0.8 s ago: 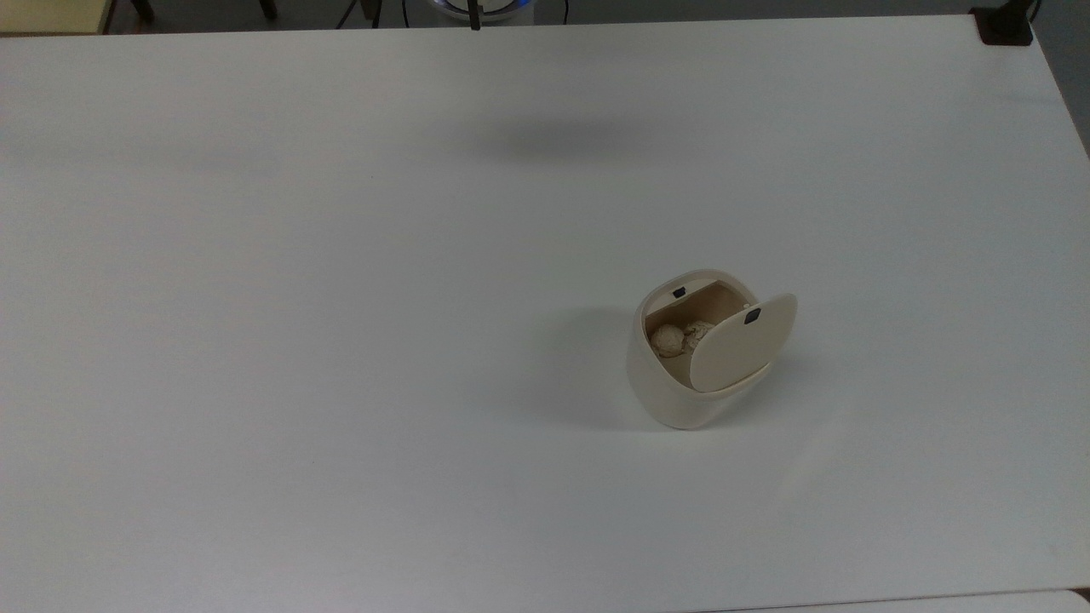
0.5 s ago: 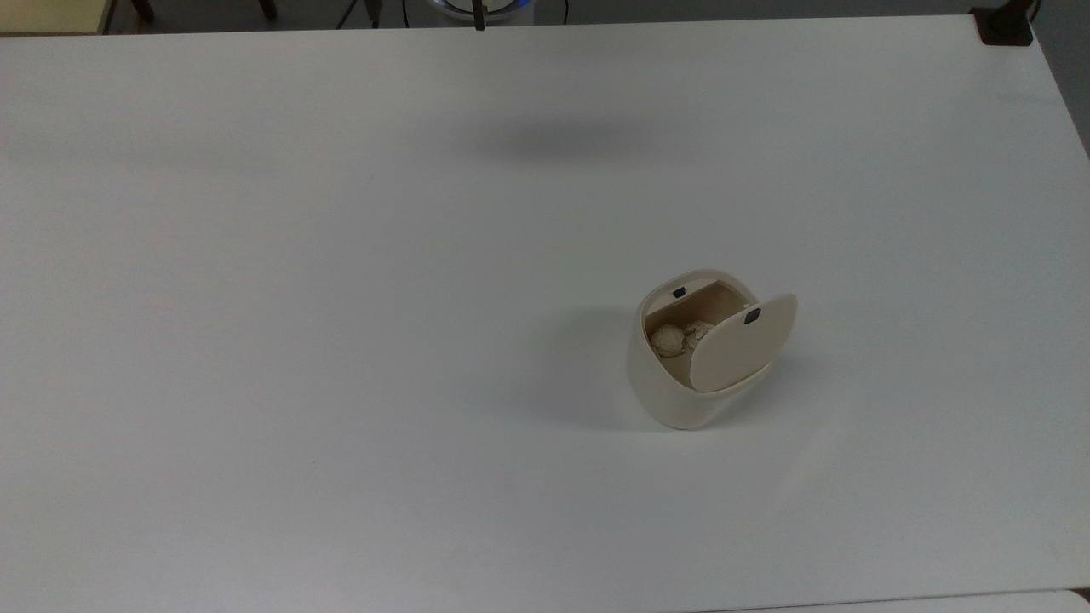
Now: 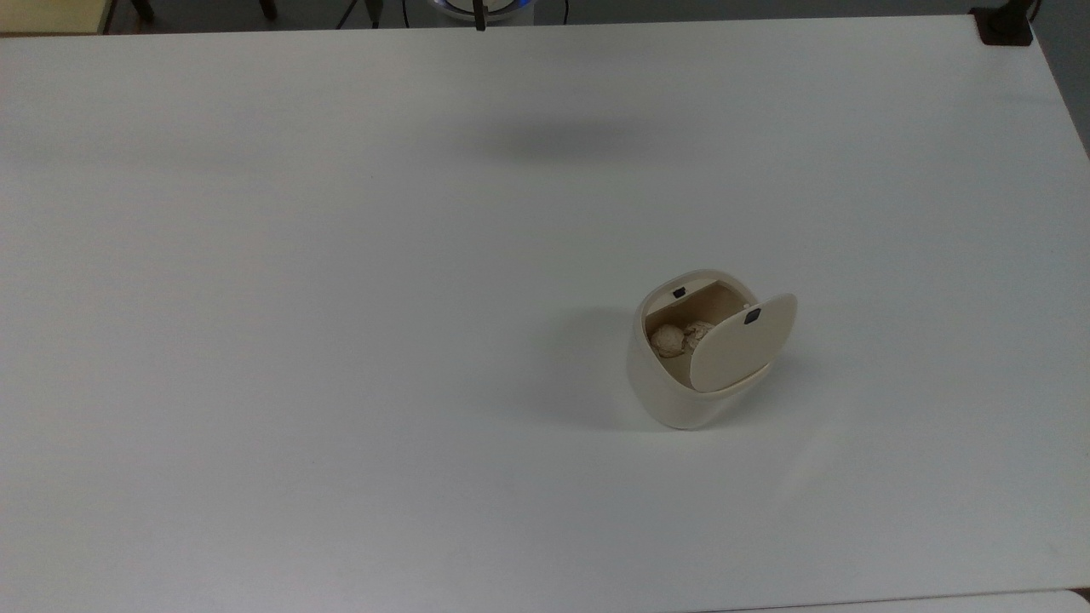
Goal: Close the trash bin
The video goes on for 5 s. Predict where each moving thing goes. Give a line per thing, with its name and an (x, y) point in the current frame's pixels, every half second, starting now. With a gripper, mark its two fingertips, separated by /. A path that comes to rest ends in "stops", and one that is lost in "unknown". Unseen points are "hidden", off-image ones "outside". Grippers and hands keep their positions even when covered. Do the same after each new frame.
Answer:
gripper: (382, 21)/(478, 29) (383, 21)/(479, 29) (385, 24)/(481, 32) (406, 57)/(501, 63) (484, 134)/(545, 142) (582, 203)/(583, 203) (674, 286)/(675, 286) (734, 317)/(734, 317) (746, 329)/(747, 329) stops

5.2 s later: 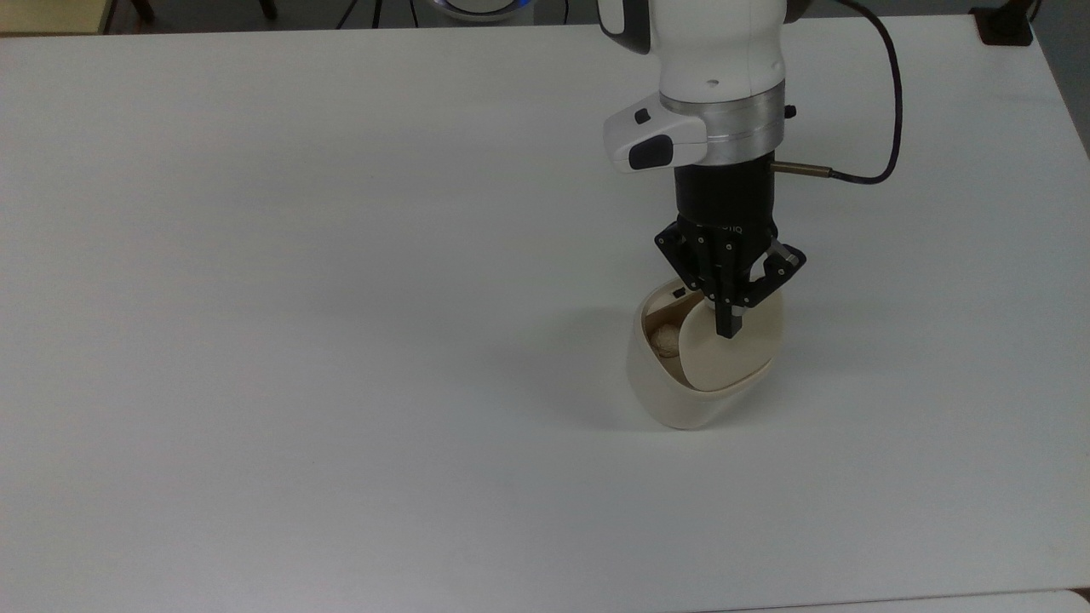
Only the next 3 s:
gripper: (731, 332)/(732, 333) (711, 311)/(712, 312) (689, 304)/(690, 304) (680, 306)/(680, 306) (670, 298)/(671, 298) (572, 153)/(594, 161) (449, 13)/(540, 33)

